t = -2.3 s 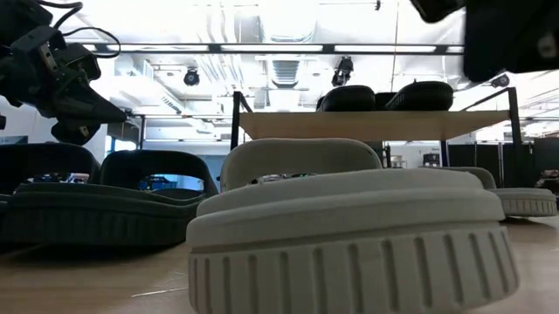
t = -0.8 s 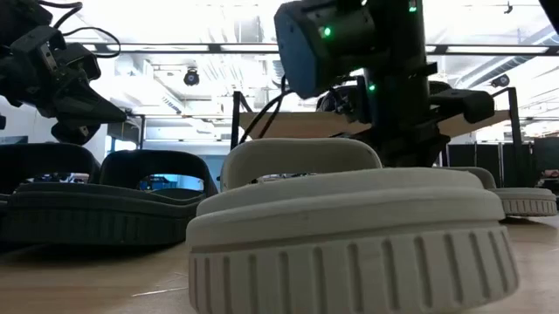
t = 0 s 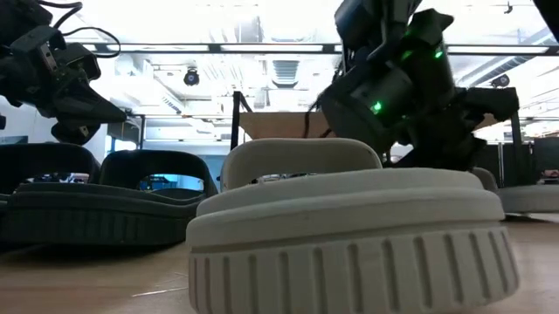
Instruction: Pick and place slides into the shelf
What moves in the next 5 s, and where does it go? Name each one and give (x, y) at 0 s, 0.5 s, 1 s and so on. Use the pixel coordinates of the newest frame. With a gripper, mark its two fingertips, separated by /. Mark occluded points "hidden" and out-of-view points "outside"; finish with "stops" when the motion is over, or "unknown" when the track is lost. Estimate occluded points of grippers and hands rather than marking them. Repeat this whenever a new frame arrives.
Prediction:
light gray slide sandal: (352, 229) (352, 229) (352, 229) (349, 229) (341, 229) (333, 229) (354, 218) (419, 192) (447, 190) (466, 194) (471, 196)
robot's right gripper: (453, 195)/(453, 195) (454, 186)/(454, 186) (431, 158)/(431, 158) (376, 53)/(379, 58) (333, 87)/(333, 83) (297, 140)/(302, 126) (305, 195)/(310, 168) (383, 159)/(383, 157) (436, 166)/(436, 165) (445, 181)/(446, 172) (441, 180)/(443, 163)

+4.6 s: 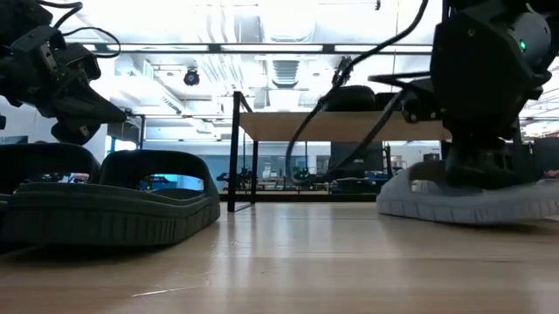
light gray slide sandal: (470, 194) (472, 196) (472, 196) (472, 196) (465, 196) (435, 195) (418, 194) stops
robot's right gripper: (451, 187)/(452, 174) (443, 175)/(445, 158) outside outside outside (472, 216)/(473, 216) (451, 205)/(452, 205) (420, 65)/(420, 65) (382, 3)/(382, 4) outside outside

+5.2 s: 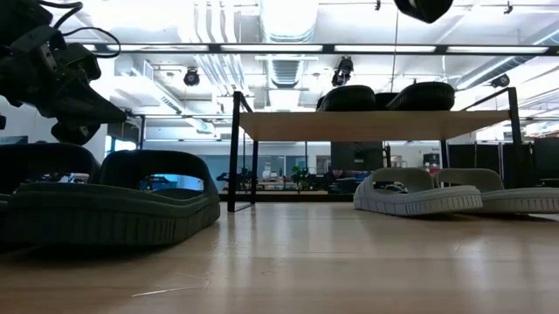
robot's right gripper: outside (254, 16)/(254, 16) (235, 20)/(235, 20) outside outside outside outside (320, 102)/(320, 102) (362, 152)/(362, 152) (308, 133)/(308, 133) (252, 55)/(252, 55)

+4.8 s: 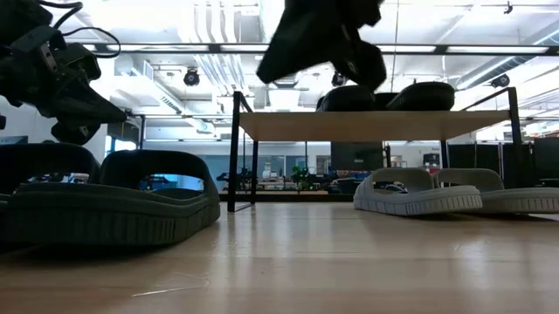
dark green slide sandal: (112, 201) (112, 201) (112, 201) (112, 201) (112, 201) (120, 200) (153, 195) (220, 181) (287, 167) (343, 158) (356, 173)
robot's right gripper: (259, 75)/(259, 75) (222, 0)/(227, 11) (150, 23)/(177, 39) (119, 115)/(148, 110) (142, 142)/(165, 133) (164, 184)/(181, 169) (180, 172)/(190, 163) (221, 139)/(221, 139) (327, 121)/(327, 120) (351, 132)/(351, 132) (358, 154)/(358, 154)

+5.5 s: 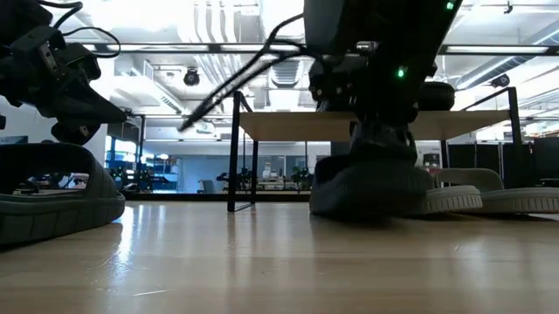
robot's left gripper: (122, 120)/(122, 120) (122, 121)/(122, 121) (122, 121)/(122, 121) (122, 121)/(122, 121) (122, 120)/(122, 120) (130, 74)/(130, 74) outside (178, 20)/(178, 20) (149, 38)/(149, 38) (95, 91)/(95, 91) (51, 80)/(51, 80)
robot's right gripper: (358, 171)/(359, 165) (374, 175)/(373, 161) (252, 19)/(255, 36) outside outside outside outside outside outside outside outside

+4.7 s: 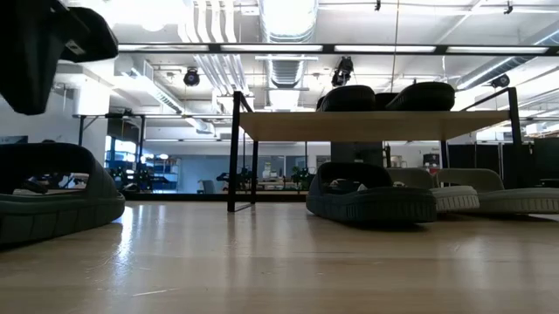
dark green slide sandal: (54, 194) (54, 194) (54, 194) (54, 194) (54, 193) (57, 176) (117, 156) (220, 148) (253, 154) (251, 158) (250, 162)
robot's left gripper: (42, 113)/(42, 113) (57, 87)/(53, 84) (82, 118)/(70, 118) (75, 141)/(65, 148) (65, 161)/(55, 171) (92, 168)/(88, 179) (191, 146)/(191, 146) (273, 134)/(273, 134) (270, 145)/(270, 145) (265, 146)/(265, 146) (273, 152)/(277, 157)
robot's right gripper: outside outside/(433, 3) (435, 0)/(438, 19) (440, 7)/(442, 23) (440, 11)/(443, 25) stops

